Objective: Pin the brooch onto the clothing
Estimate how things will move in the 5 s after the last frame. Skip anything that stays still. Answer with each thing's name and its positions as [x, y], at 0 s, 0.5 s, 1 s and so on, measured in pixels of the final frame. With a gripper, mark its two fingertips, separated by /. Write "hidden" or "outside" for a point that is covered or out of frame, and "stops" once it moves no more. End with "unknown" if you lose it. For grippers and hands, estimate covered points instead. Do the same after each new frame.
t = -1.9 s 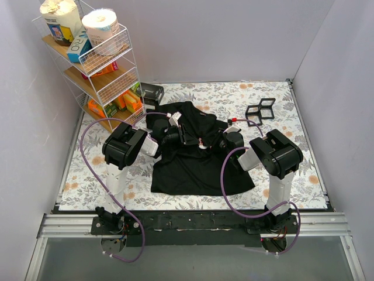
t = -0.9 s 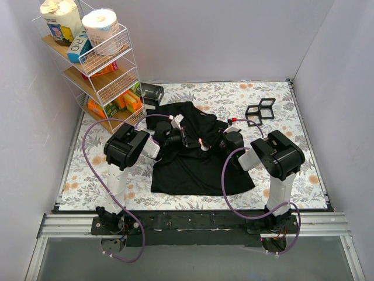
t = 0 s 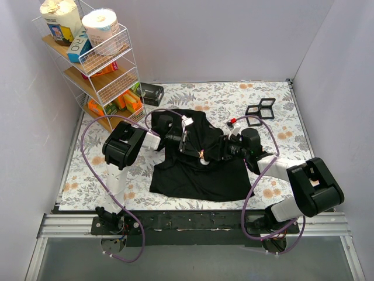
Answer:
robot's left gripper: [201, 156]/[201, 156] [199, 156]/[199, 156] [199, 157]/[199, 157] [199, 158]/[199, 158] [199, 158]/[199, 158] [200, 159]/[200, 159] [201, 162]/[201, 162] [201, 160]/[201, 160] [202, 162]/[202, 162] stops
robot's right gripper: [205, 153]/[212, 151] [203, 161]/[209, 158] [202, 156]/[206, 153] [202, 156]/[203, 155] [204, 157]/[204, 157] [204, 154]/[204, 154] [204, 154]/[204, 154] [204, 154]/[204, 154] [204, 156]/[205, 156] stops

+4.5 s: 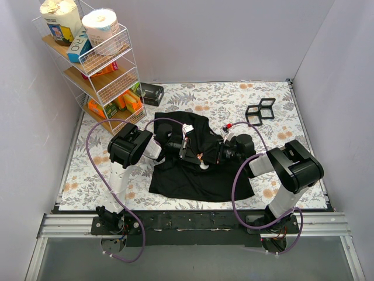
robot's right gripper: [201, 157]/[203, 157] [201, 157]/[202, 157] [202, 156]/[203, 155] [202, 154]/[203, 154] [203, 153]/[204, 153] [205, 152]/[206, 152] [208, 152]/[210, 152] [208, 151]/[211, 152] [211, 141]/[215, 142] [219, 137]/[226, 138] [222, 149]/[226, 148]

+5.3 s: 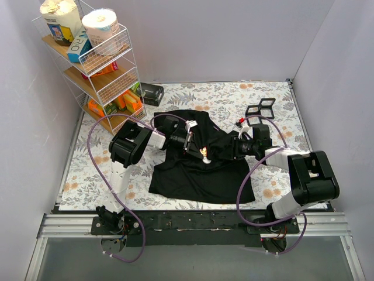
robot's right gripper: [219, 156]/[222, 155] [215, 155]/[218, 154] [213, 151]/[216, 151] [209, 151]/[211, 150] [207, 150]/[209, 149] [204, 149]/[207, 148] [203, 148]/[205, 148] stops

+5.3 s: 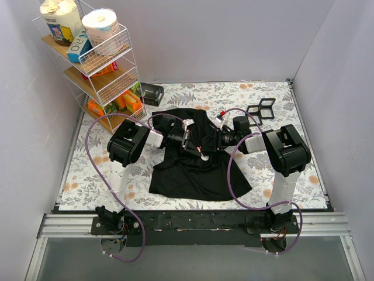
robot's left gripper: [202, 156]/[202, 156] [202, 156]/[202, 156] [201, 157]/[201, 157] [201, 156]/[201, 156] [201, 156]/[201, 156] [202, 155]/[202, 155] [202, 155]/[202, 155] [202, 156]/[202, 156] [201, 157]/[201, 157] [201, 156]/[203, 156] [192, 139]/[201, 140]
robot's right gripper: [201, 149]/[204, 149] [201, 150]/[204, 150] [201, 150]/[204, 150] [201, 149]/[204, 150] [200, 149]/[203, 150] [200, 149]/[203, 150] [200, 149]/[203, 150] [200, 149]/[203, 150] [203, 149]/[206, 150] [206, 148]/[211, 149] [214, 147]/[224, 147]

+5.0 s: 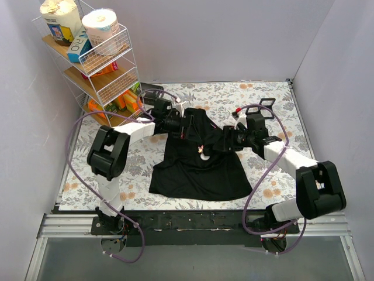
robot's left gripper: [192, 139]/[202, 140] [160, 167]/[176, 164] [152, 178]/[168, 171] [146, 177]/[164, 171] [165, 174]/[165, 174] [166, 176]/[166, 176] [154, 173]/[170, 168] [176, 120]/[193, 119] [189, 108]/[204, 109] [195, 111]/[204, 112] [193, 111]/[195, 111]
robot's right gripper: [214, 147]/[224, 146] [232, 169]/[244, 171] [238, 173]/[249, 175] [240, 179]/[240, 179] [240, 191]/[240, 191] [239, 194]/[239, 194] [228, 176]/[242, 179] [232, 142]/[244, 144] [230, 134]/[240, 136] [234, 134]/[235, 134] [246, 133]/[246, 133]

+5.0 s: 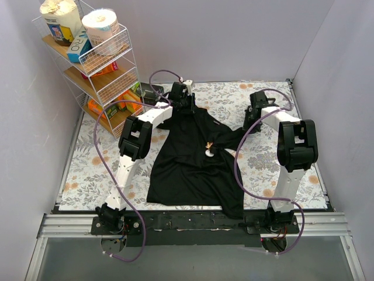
small brooch with white disc: [209, 150] [220, 138] [227, 135] [227, 135] [227, 135] [227, 134] [225, 128] [220, 124] stops
black T-shirt: [198, 159] [199, 156] [200, 155] [200, 155] [200, 155] [200, 154] [200, 152] [202, 149] stops
robot's left gripper: [193, 111]/[195, 111] [182, 107]/[185, 107] [181, 106]/[187, 106] [186, 107]/[199, 109] [199, 124]/[214, 130] [175, 113]/[190, 114] [164, 114]/[179, 111] [157, 114]/[172, 111] [157, 113]/[173, 111] [170, 111]/[186, 111] [180, 104]/[195, 106]
robot's right gripper: [246, 133]/[246, 133] [262, 132]/[262, 132] [268, 122]/[269, 122] [243, 111]/[252, 111] [227, 118]/[235, 119] [229, 118]/[233, 118] [228, 108]/[228, 108] [229, 105]/[230, 105] [229, 106]/[238, 108] [235, 126]/[245, 128] [234, 131]/[243, 133]

